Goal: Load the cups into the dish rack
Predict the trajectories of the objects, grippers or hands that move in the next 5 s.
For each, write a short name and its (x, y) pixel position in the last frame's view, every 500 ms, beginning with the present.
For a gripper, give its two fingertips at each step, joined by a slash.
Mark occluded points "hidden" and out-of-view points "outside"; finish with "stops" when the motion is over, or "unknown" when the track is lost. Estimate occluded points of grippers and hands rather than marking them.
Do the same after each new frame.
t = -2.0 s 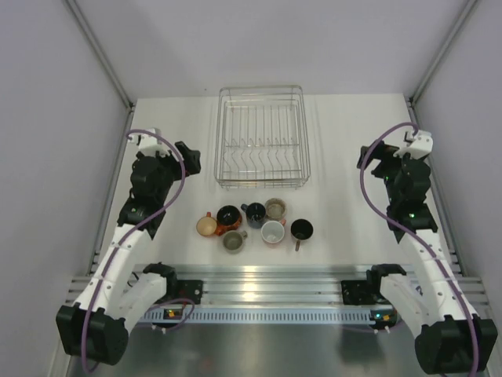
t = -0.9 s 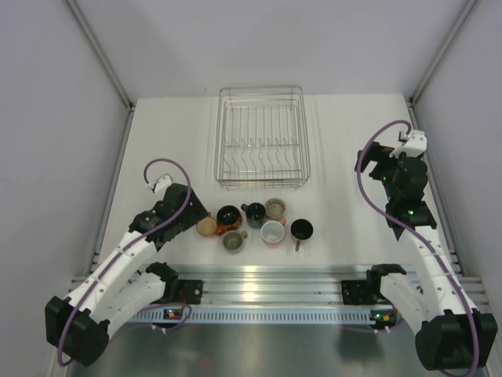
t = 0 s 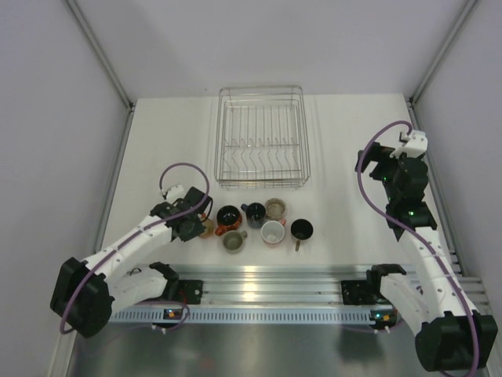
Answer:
small orange cup: (205, 227) (198, 213) (208, 143) (285, 132) (289, 133) (293, 136) (298, 139) (299, 140) (301, 142) (300, 141) (292, 123)
robot's left gripper: (192, 234)/(196, 231) (187, 216)/(187, 216) (203, 144)/(203, 144) (281, 131)/(281, 131) (285, 131)/(285, 131) (288, 134)/(288, 134) (294, 138)/(294, 138) (297, 137)/(297, 137) (297, 139)/(297, 139) (287, 139)/(288, 138) (260, 128)/(261, 127)
robot's right gripper: (360, 151)/(390, 156) (361, 150)/(390, 155) (341, 151)/(367, 151) (310, 134)/(316, 127) (300, 140)/(298, 138) (302, 136)/(299, 131) (299, 134)/(296, 129) (298, 134)/(296, 133) (298, 137)/(298, 134) (297, 138)/(298, 134) (290, 106)/(295, 102)

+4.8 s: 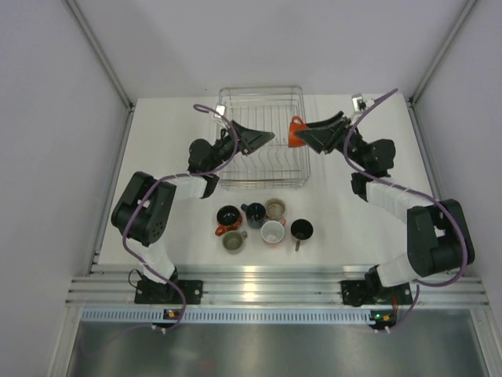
small orange cup: (298, 134) (283, 106) (281, 109) (283, 127) (283, 132) stops
robot's left gripper: (273, 134)/(273, 133) (243, 117)/(246, 116) (225, 123)/(230, 122) (219, 129)/(229, 127) (217, 128)/(227, 127) (212, 129)/(224, 127) (204, 119)/(217, 118) (210, 167)/(222, 167) (208, 194)/(219, 194) (211, 212)/(223, 212) (217, 219)/(220, 219)
robot's right gripper: (296, 130)/(298, 125) (275, 86)/(286, 84) (273, 104)/(286, 102) (275, 125)/(289, 123) (276, 131)/(290, 128) (265, 129)/(288, 123) (276, 80)/(304, 72) (305, 119)/(336, 112) (321, 147)/(353, 141) (330, 151)/(361, 148) (332, 155)/(362, 153)

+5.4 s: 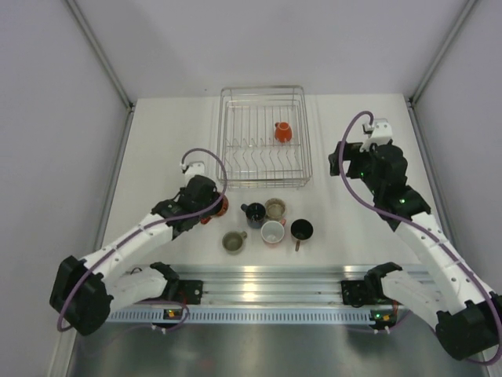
large orange mug with black interior: (216, 206) (244, 159) (279, 146) (280, 145) (281, 144) (281, 143) (281, 143) (280, 142) (278, 138) (274, 121) (270, 105)
robot's left gripper: (203, 204)/(206, 204) (243, 154)/(245, 154) (284, 142)/(285, 142) (287, 141)/(287, 141) (289, 142)/(289, 142) (290, 140)/(290, 140) (290, 140)/(290, 140) (288, 139)/(289, 138) (280, 144)/(281, 143) (251, 139)/(254, 137) (226, 126)/(235, 125)
robot's right gripper: (331, 155)/(361, 153) (307, 153)/(322, 145) (300, 161)/(305, 141) (292, 161)/(295, 137) (281, 157)/(283, 133) (276, 152)/(278, 132) (276, 151)/(278, 131) (274, 148)/(277, 129) (274, 145)/(279, 129) (271, 128)/(279, 117) (257, 89)/(273, 85)

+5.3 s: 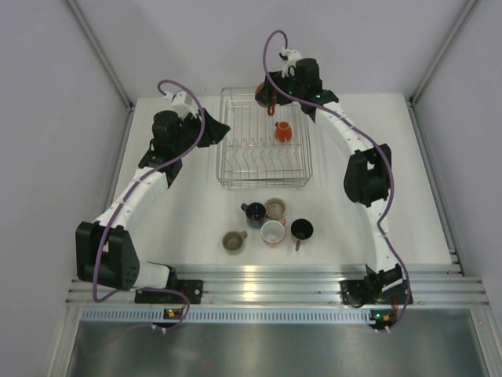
large orange mug with black interior: (267, 96) (265, 117) (269, 120) stops
robot's left gripper: (219, 129)/(229, 127) (216, 131)/(227, 129) (216, 131)/(226, 130) (215, 133)/(226, 131) (212, 133)/(229, 131) (210, 136)/(226, 134) (210, 166)/(227, 167) (232, 207)/(248, 211) (236, 216)/(253, 220) (239, 214)/(255, 217) (243, 214)/(257, 216)
robot's right gripper: (256, 99)/(274, 95) (254, 121)/(271, 117) (258, 123)/(275, 117) (260, 129)/(278, 123) (259, 129)/(280, 122) (260, 117)/(282, 109) (273, 86)/(300, 77) (296, 143)/(322, 135) (301, 143)/(329, 136) stops

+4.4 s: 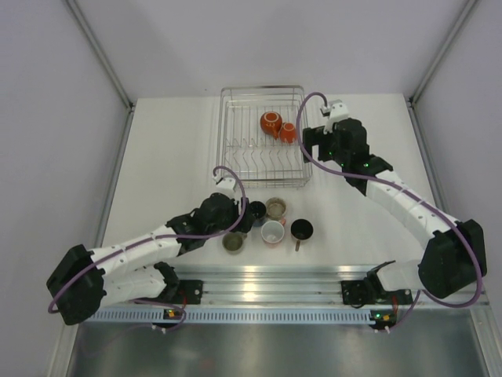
dark blue mug: (256, 213) (256, 213) (256, 215) (259, 216) (256, 202) (252, 178) (266, 162) (271, 155) stops
robot's left gripper: (238, 215)/(255, 218) (242, 214)/(258, 216) (247, 213)/(254, 214) (252, 213)/(254, 213) (240, 208)/(242, 208) (238, 174)/(240, 174) (262, 150)/(262, 150) (263, 147)/(263, 148) (262, 148)/(262, 148) (261, 149)/(261, 149) (258, 148)/(259, 151)
robot's right gripper: (302, 146)/(329, 139) (302, 146)/(329, 139) (304, 151)/(331, 144) (308, 151)/(335, 145) (309, 154)/(336, 148) (305, 149)/(327, 140) (295, 157)/(301, 138) (283, 170)/(283, 147) (271, 171)/(270, 147) (264, 163)/(264, 148) (262, 163)/(263, 148)

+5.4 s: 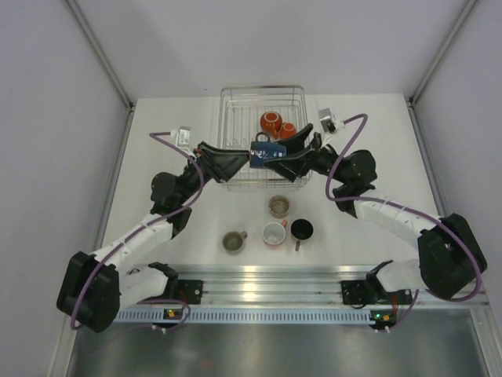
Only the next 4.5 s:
dark blue mug: (268, 154) (266, 139) (264, 124) (261, 114) (258, 124) (260, 129) (261, 128) (262, 128) (264, 130) (265, 131)
robot's left gripper: (249, 151)/(250, 153) (226, 149)/(232, 150) (212, 138)/(223, 137) (208, 144)/(220, 143) stops
robot's right gripper: (264, 159)/(266, 145) (270, 135)/(277, 127) (256, 95)/(269, 90) (254, 118)/(268, 114) (249, 129)/(262, 124) (254, 132)/(268, 126) (255, 131)/(268, 125) (256, 132)/(269, 126) (259, 136)/(272, 129) (259, 136)/(273, 129)

